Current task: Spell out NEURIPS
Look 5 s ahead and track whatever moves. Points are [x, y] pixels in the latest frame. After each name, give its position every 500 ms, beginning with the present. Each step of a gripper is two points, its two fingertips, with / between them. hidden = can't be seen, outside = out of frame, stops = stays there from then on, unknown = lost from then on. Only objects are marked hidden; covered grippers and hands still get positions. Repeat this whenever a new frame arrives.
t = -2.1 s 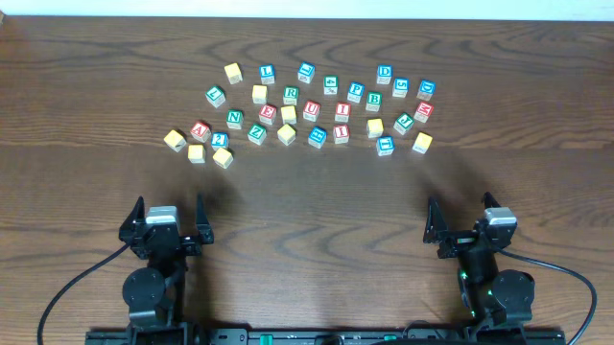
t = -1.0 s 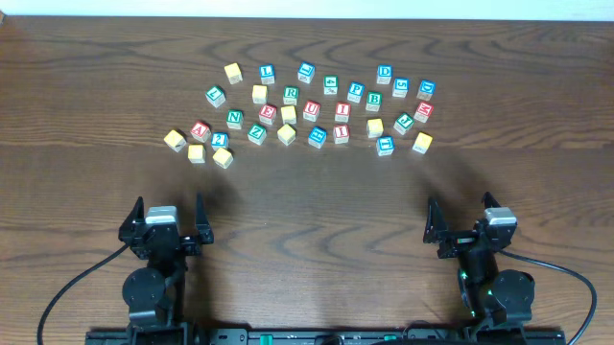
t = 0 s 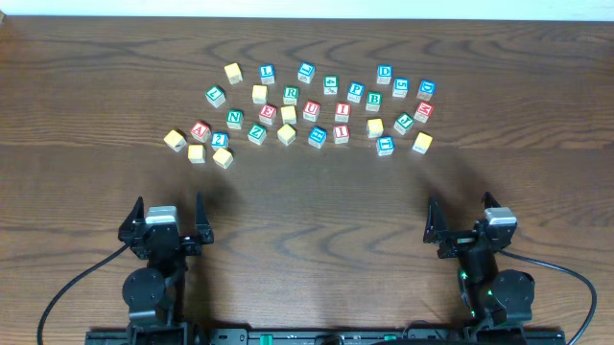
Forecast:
robot's left gripper: [143, 199]/[196, 196] [143, 199]/[196, 195] [143, 199]/[196, 196] [143, 199]/[196, 196] [143, 199]/[196, 196] [143, 200]/[196, 195] [138, 185]/[192, 181] [141, 149]/[195, 149] [137, 129]/[192, 130] [142, 113]/[195, 113] [144, 104]/[197, 104]
robot's right gripper: [432, 198]/[482, 193] [432, 198]/[482, 193] [432, 198]/[482, 193] [432, 198]/[482, 193] [433, 197]/[483, 193] [433, 197]/[483, 193] [434, 194]/[485, 189] [433, 162]/[486, 156] [422, 131]/[472, 126] [422, 113]/[472, 110] [415, 111]/[464, 109]

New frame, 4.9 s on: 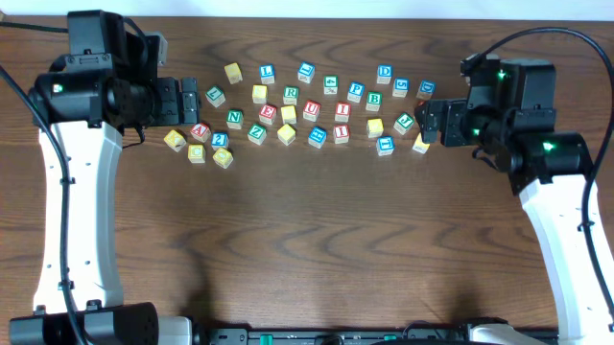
robot's left gripper: [144, 104]/[197, 104] [144, 104]/[197, 104] [144, 104]/[197, 104] [144, 104]/[197, 104] [165, 103]/[216, 104] [183, 95]/[233, 96] [205, 94]/[253, 96] [212, 95]/[260, 97] [216, 90]/[263, 92] [225, 87]/[271, 90] [235, 96]/[281, 99]
robot's right gripper: [417, 110]/[466, 108] [416, 112]/[464, 109] [416, 116]/[464, 113] [420, 121]/[470, 120] [429, 122]/[481, 124] stops

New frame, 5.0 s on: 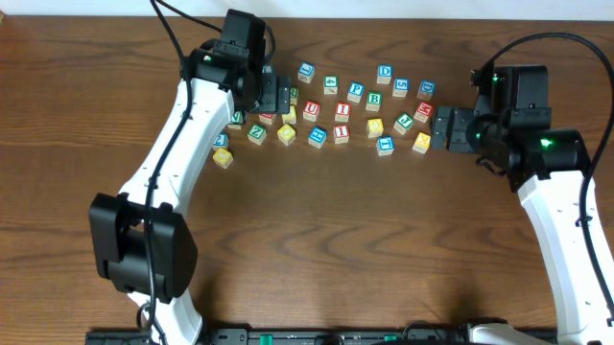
robot's left gripper: [235, 96]/[281, 99] [234, 98]/[280, 101] [233, 99]/[278, 102] [235, 99]/[279, 106] [235, 95]/[280, 102] [235, 95]/[280, 102] [235, 95]/[280, 102] [235, 95]/[280, 102] [235, 98]/[279, 105] [217, 92]/[264, 95] [206, 95]/[253, 95]
robot's right gripper: [432, 121]/[484, 125] [432, 121]/[484, 125] [432, 121]/[484, 125] [432, 121]/[484, 125] [432, 121]/[484, 125] [432, 121]/[484, 125] [432, 121]/[484, 125] [432, 121]/[484, 125] [427, 115]/[478, 119] [417, 109]/[461, 114] [382, 89]/[423, 92]

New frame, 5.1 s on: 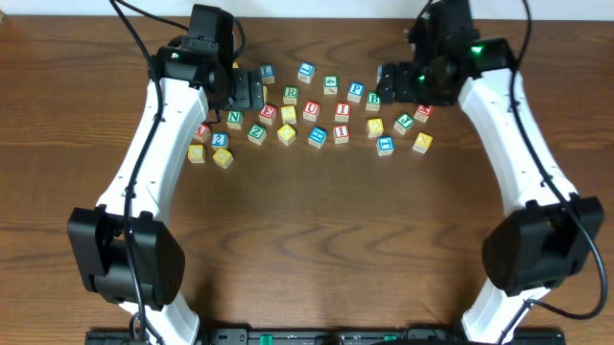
robot's left gripper: [206, 96]/[253, 95] [205, 97]/[253, 96] [205, 98]/[253, 96] [206, 94]/[254, 92] [211, 94]/[257, 92] [213, 97]/[259, 96] [213, 94]/[259, 94] [214, 93]/[259, 93] [214, 93]/[260, 93] [220, 101]/[261, 102] [221, 100]/[260, 102]
robot's right gripper: [376, 92]/[417, 93] [370, 92]/[408, 91] [368, 97]/[407, 98] stops

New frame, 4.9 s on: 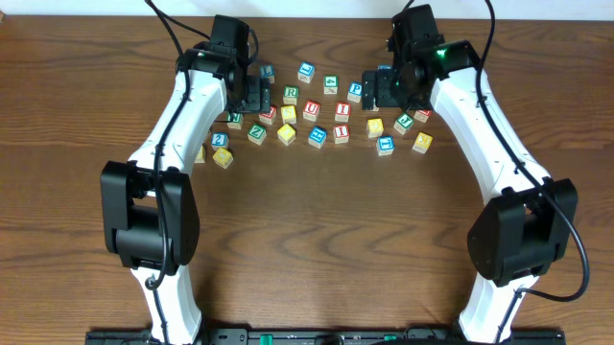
robot's left gripper: [221, 100]/[260, 102] [212, 95]/[251, 96] [219, 109]/[246, 109] [222, 113]/[246, 114] [226, 117]/[244, 117] [226, 116]/[244, 117] [226, 116]/[244, 117] [228, 115]/[245, 116] [231, 120]/[244, 120] [231, 119]/[242, 119] [217, 100]/[230, 101]

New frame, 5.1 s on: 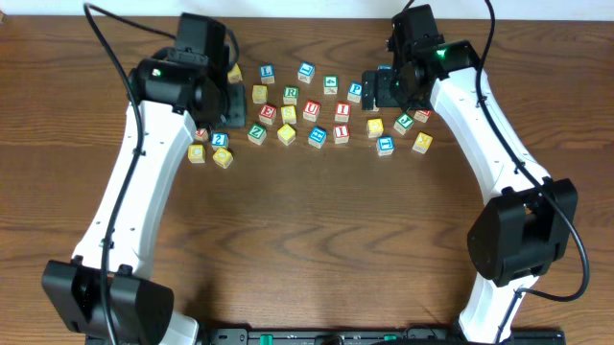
robot's left gripper: [220, 117]/[234, 117] [255, 169]/[268, 170] [260, 183]/[271, 183] [259, 180]/[271, 180] [258, 184]/[270, 184] [248, 186]/[260, 186] [252, 186]/[265, 188] [251, 187]/[268, 188] [250, 191]/[267, 193] stops

